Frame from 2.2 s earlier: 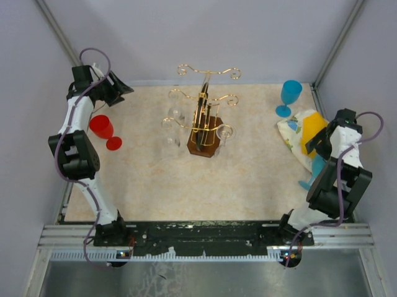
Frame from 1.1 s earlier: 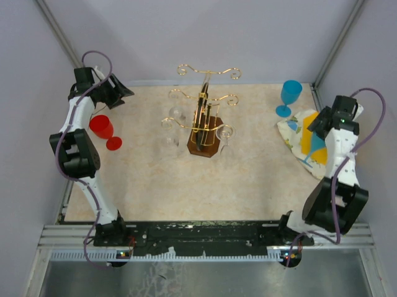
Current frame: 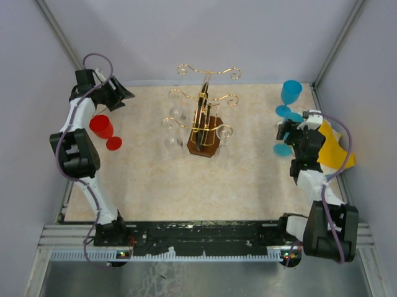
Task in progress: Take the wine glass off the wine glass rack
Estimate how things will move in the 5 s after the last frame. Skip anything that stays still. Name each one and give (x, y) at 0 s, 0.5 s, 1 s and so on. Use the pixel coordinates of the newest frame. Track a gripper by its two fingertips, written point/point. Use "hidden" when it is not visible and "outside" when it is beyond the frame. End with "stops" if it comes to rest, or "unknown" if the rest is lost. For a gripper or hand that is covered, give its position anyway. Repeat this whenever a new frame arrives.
blue plastic wine glass: (290, 130) (289, 135) (290, 139) (291, 143) (292, 146) stops
robot's left gripper: (124, 104)/(133, 95) (124, 104)/(133, 96) (124, 104)/(133, 96) (124, 104)/(133, 95) (122, 104)/(131, 96) (117, 102)/(127, 93) (113, 96)/(124, 87) stops
robot's right gripper: (281, 125)/(299, 127) (278, 128)/(296, 130) (283, 131)/(300, 135) (282, 133)/(304, 137) (293, 126)/(318, 131) (289, 101)/(310, 104) (241, 127)/(247, 130) (231, 128)/(236, 131) (231, 129)/(232, 130) stops

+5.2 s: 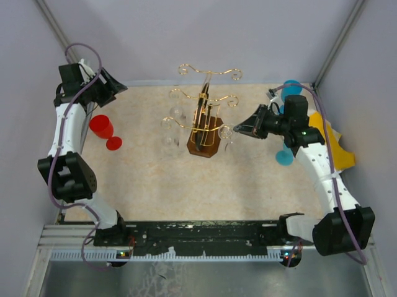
clear wine glass: (229, 143) (232, 138) (220, 139) (211, 146) (191, 153) (180, 152) (176, 151) (173, 150) (170, 161) (169, 163) (168, 155)
robot's left gripper: (115, 97)/(125, 88) (115, 97)/(125, 88) (113, 95)/(124, 85) (113, 99)/(124, 89) (125, 121)/(133, 110) (127, 118)/(133, 105) (129, 107)/(132, 93) (134, 108)/(137, 94) (138, 112)/(140, 98) (142, 117)/(144, 104) (152, 127)/(154, 113)
robot's right gripper: (235, 129)/(236, 129) (237, 124)/(237, 124) (220, 125)/(220, 125) (215, 133)/(215, 133) (192, 145)/(192, 144) (178, 144)/(179, 144) (175, 148)/(175, 147) (173, 149)/(174, 149) (166, 167)/(166, 166) (167, 164)/(168, 163) (167, 159)/(167, 159)

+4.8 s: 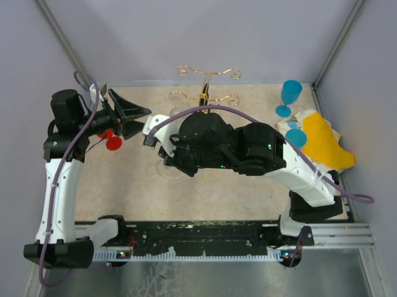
clear wine glass: (170, 157) (164, 150) (162, 148) (161, 148) (161, 148) (161, 148) (161, 148) (143, 113) (124, 87) hidden hidden
robot's left gripper: (148, 125)/(150, 111) (161, 128)/(164, 113) (166, 132)/(170, 117) (169, 135)/(173, 122) (169, 139)/(173, 129) (171, 142)/(176, 129) (172, 141)/(175, 131) (152, 105)/(155, 96) (118, 80)/(128, 74) (123, 81)/(136, 79) (119, 83)/(132, 81)
robot's right gripper: (168, 160)/(168, 160) (159, 165)/(159, 164) (156, 170)/(156, 169) (154, 174)/(154, 174) (153, 177)/(153, 176) (153, 176)/(153, 176) (153, 176)/(153, 175) (176, 174)/(189, 137) (187, 165)/(203, 130) (210, 110)/(238, 95) (188, 100)/(212, 96)

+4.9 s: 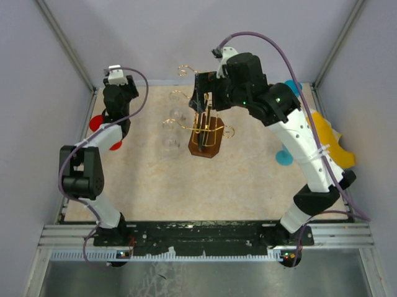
clear wine glass: (177, 110) (177, 110) (177, 110) (177, 110) (177, 110) (177, 109) (178, 104) (177, 102) (174, 98) stops
robot's left gripper: (119, 82)/(132, 80) (119, 94)/(131, 92) (117, 96)/(129, 92) (117, 97)/(132, 93) (118, 97)/(134, 93) (119, 97)/(135, 93) (121, 96)/(138, 93) (122, 96)/(139, 93) (123, 95)/(140, 92) stops
robot's right gripper: (191, 103)/(215, 98) (181, 92)/(190, 95) (176, 94)/(186, 99) (173, 97)/(183, 102) (174, 99)/(181, 103) (173, 98)/(179, 101) (173, 98)/(174, 98) (173, 95)/(174, 96) (169, 92)/(170, 92) (170, 89)/(171, 89) (172, 89)/(172, 89)

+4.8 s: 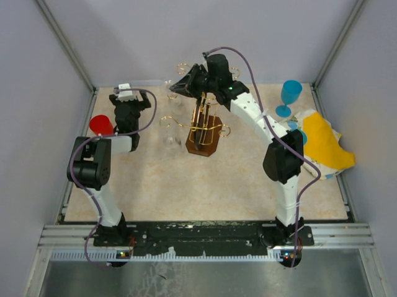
clear wine glass: (174, 95) (174, 95) (174, 95) (174, 95) (174, 95) (175, 95) (178, 94) (181, 92) (185, 94) (186, 98) (182, 99)
robot's left gripper: (125, 94)/(145, 91) (120, 96)/(139, 92) (118, 98)/(137, 93) (114, 103)/(134, 97) (111, 96)/(132, 91) (109, 88)/(130, 83) (108, 84)/(129, 78) (108, 84)/(129, 79) (109, 85)/(129, 80) (110, 81)/(130, 76) (111, 80)/(132, 75)
robot's right gripper: (172, 89)/(172, 89) (172, 89)/(172, 89) (172, 89)/(172, 89) (172, 89)/(172, 89) (172, 89)/(172, 89) (173, 89)/(173, 89) (176, 87)/(177, 87) (180, 87)/(180, 87) (183, 88)/(184, 88) (186, 93)/(187, 93) (183, 91)/(183, 92)

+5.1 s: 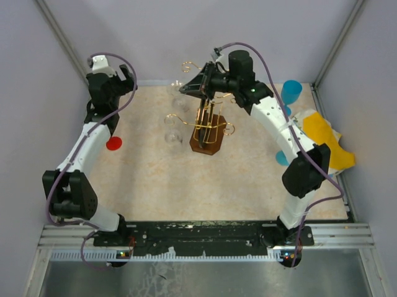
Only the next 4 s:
clear wine glass: (180, 98) (175, 99) (176, 110) (178, 126) (176, 133) (171, 133) (166, 134) (161, 133) (159, 133)
robot's left gripper: (110, 80)/(131, 74) (109, 83)/(130, 77) (105, 83)/(126, 77) (128, 106)/(145, 99) (144, 114)/(154, 110) (146, 115)/(156, 120) (152, 116)/(159, 120) (159, 122)/(164, 125) (162, 125)/(166, 127)
robot's right gripper: (180, 91)/(181, 91) (180, 90)/(180, 90) (184, 145)/(184, 145) (179, 169)/(179, 168) (176, 165)/(177, 164) (171, 169)/(171, 168) (167, 172)/(168, 171) (163, 170)/(163, 169) (160, 171)/(160, 170)

